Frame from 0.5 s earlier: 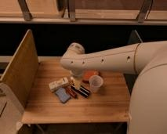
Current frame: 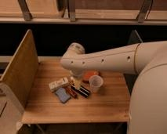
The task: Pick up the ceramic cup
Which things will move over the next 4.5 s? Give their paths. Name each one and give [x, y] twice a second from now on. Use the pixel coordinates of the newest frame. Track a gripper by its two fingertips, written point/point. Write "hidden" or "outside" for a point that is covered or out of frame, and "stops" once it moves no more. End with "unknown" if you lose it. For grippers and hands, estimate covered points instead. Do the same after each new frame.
white cup: [96, 83] [96, 83] [96, 83] [96, 83] [96, 83] [96, 83] [96, 83] [96, 83] [96, 80] [96, 75]
robot's right gripper: [78, 87]/[84, 70] [78, 88]/[84, 70] [78, 88]/[84, 70] [79, 87]/[85, 70] [86, 88]/[95, 72] [85, 92]/[94, 77] [85, 94]/[94, 81] [88, 92]/[95, 84] [90, 85]/[91, 83] [91, 79]/[91, 78]

